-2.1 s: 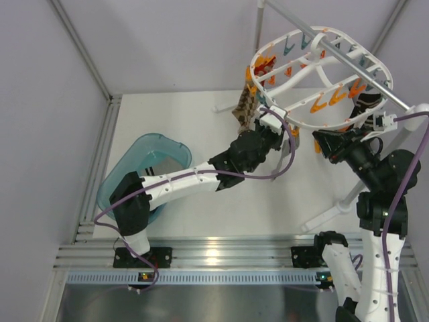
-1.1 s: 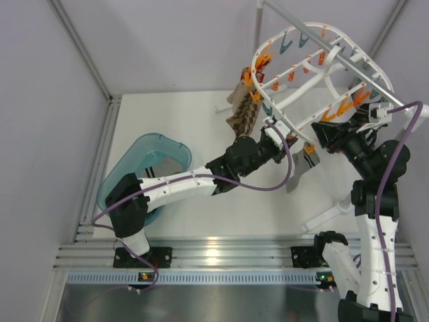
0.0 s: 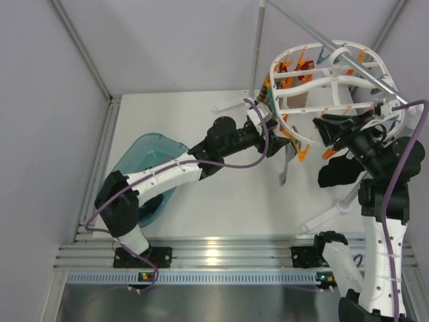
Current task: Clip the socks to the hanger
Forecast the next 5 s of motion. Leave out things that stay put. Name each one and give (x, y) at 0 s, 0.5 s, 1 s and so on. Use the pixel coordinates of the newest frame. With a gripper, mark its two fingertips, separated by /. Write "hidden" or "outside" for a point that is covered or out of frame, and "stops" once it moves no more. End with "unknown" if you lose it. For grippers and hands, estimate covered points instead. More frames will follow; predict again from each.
white round clip hanger: (337, 93) (337, 92) (337, 91) (336, 92) (336, 91) (337, 92) (337, 91) (338, 90) (341, 83) (331, 63) (319, 61)
grey sock with black stripes: (288, 161) (287, 162) (287, 163) (281, 177) (289, 167) (284, 170) (289, 166) (285, 170) (292, 167) (283, 158) (273, 136)
robot's left gripper: (278, 123)/(289, 139) (279, 121)/(287, 130) (283, 123)/(287, 127) (282, 129)/(287, 138) (277, 123)/(287, 135) (285, 129)/(292, 140) (287, 125)/(293, 134) (290, 129)/(293, 134) (296, 121)/(300, 126) (276, 104)/(281, 107) (273, 105)/(276, 107)
robot's right gripper: (316, 117)/(324, 114) (315, 121)/(323, 118) (315, 123)/(324, 119) (316, 120)/(326, 115) (315, 122)/(326, 116) (314, 122)/(326, 116) (314, 123)/(326, 117) (315, 123)/(327, 116) (317, 128)/(331, 118) (320, 130)/(335, 123) (311, 132)/(320, 126)

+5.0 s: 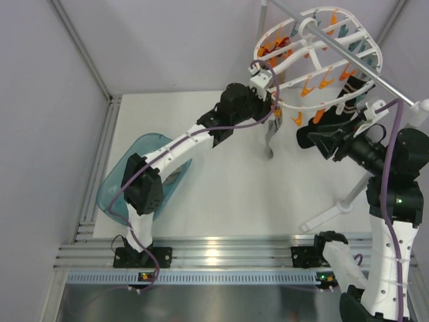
white round clip hanger: (318, 60) (306, 68) (309, 68) (309, 69) (310, 70) (310, 70) (309, 70) (305, 69) (302, 68) (306, 68) (308, 68)
grey sock with black stripes: (272, 134) (283, 155) (283, 153) (286, 150) (289, 158) (287, 148) (290, 144) (288, 139) (288, 137) (294, 144) (294, 148)
robot's left gripper: (273, 105)/(276, 107) (282, 112)/(285, 115) (283, 119)/(286, 122) (284, 120)/(287, 123) (288, 117)/(291, 119) (290, 118)/(292, 121) (290, 120)/(292, 123) (292, 121)/(294, 124) (293, 119)/(295, 122) (291, 120)/(293, 123) (285, 122)/(292, 134)
robot's right gripper: (310, 132)/(318, 127) (299, 133)/(302, 130) (287, 128)/(293, 126) (287, 120)/(293, 120) (287, 124)/(290, 123) (283, 122)/(291, 123) (287, 116)/(295, 118) (288, 111)/(294, 115) (288, 111)/(295, 114) (290, 113)/(291, 113) (289, 111)/(290, 111)

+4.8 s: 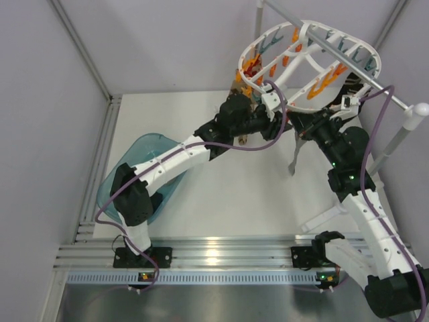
grey sock with black stripes: (163, 172) (163, 172) (163, 172) (163, 172) (163, 172) (163, 171) (161, 170) (171, 149) (203, 145) (254, 169) (274, 159)
robot's left gripper: (289, 120)/(293, 127) (258, 135)/(265, 147) (157, 136)/(169, 139) (137, 172)/(144, 167) (144, 180)/(150, 174) (143, 179)/(149, 173) (144, 172)/(144, 172) (141, 130)/(141, 130) (203, 125)/(203, 125) (256, 145)/(256, 145) (272, 137)/(272, 137)

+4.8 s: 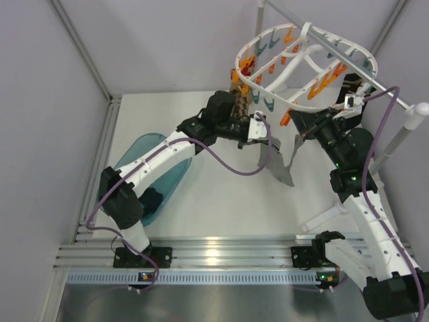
grey sock with black stripes: (274, 160) (273, 155) (274, 152) (274, 149) (276, 144) (276, 146) (280, 146) (282, 146) (278, 144) (285, 140) (282, 141)
robot's left gripper: (270, 141)/(270, 141) (275, 132)/(275, 132) (276, 129)/(276, 129) (278, 126)/(278, 126) (279, 120)/(279, 120) (279, 122)/(279, 122) (280, 119)/(280, 119) (282, 122)/(282, 122) (268, 130)/(272, 143) (244, 111)/(254, 125) (262, 108)/(269, 123)
robot's right gripper: (292, 111)/(293, 111) (291, 111)/(292, 111) (291, 111)/(292, 111) (291, 111)/(292, 111) (291, 111)/(292, 111) (291, 111)/(292, 111) (292, 111)/(293, 112) (287, 114)/(293, 115) (289, 116)/(297, 117) (302, 117)/(310, 118) (304, 118)/(312, 119)

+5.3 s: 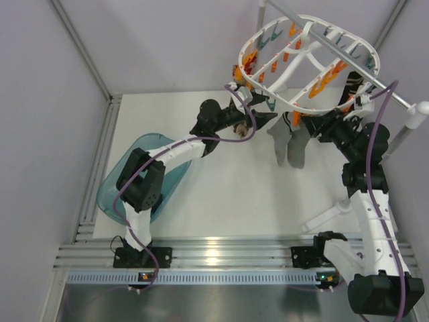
white round clip hanger: (309, 65) (311, 64) (307, 67) (304, 69) (304, 70) (302, 70) (297, 67) (295, 66) (296, 67) stops
grey sock with black stripes: (298, 144) (300, 140) (298, 134) (314, 147) (316, 149) stops
grey sock with black stripes: (281, 138) (286, 143) (288, 136) (296, 147) (298, 148) (298, 149) (300, 145) stops
robot's left gripper: (270, 98)/(277, 113) (275, 104)/(279, 112) (280, 109)/(281, 112) (283, 116)/(284, 119) (280, 120)/(282, 123) (282, 121)/(284, 124) (283, 122)/(285, 125) (283, 122)/(285, 125) (278, 127)/(283, 134) (183, 116)/(192, 123) (145, 188)/(154, 194)
robot's right gripper: (304, 116)/(313, 117) (304, 116)/(313, 117) (306, 112)/(315, 113) (304, 122)/(324, 120) (301, 128)/(318, 122) (285, 121)/(300, 118) (284, 115)/(298, 114) (282, 113)/(292, 114) (288, 111)/(289, 111) stops

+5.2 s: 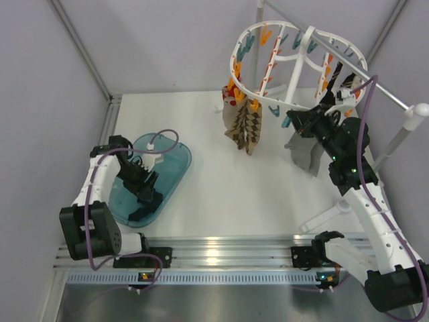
dark navy sock: (147, 203) (147, 203) (150, 186) (155, 167) (164, 164) (170, 162) (170, 162) (170, 162) (170, 162) stops
robot's left gripper: (142, 193)/(151, 200) (143, 191)/(149, 196) (148, 168)/(148, 168) (148, 157)/(148, 157) (149, 150)/(149, 150) (143, 171)/(147, 172) (159, 166)/(164, 168) (160, 160)/(160, 160) (157, 161)/(161, 163) (163, 167)/(163, 167) (142, 153)/(142, 153)

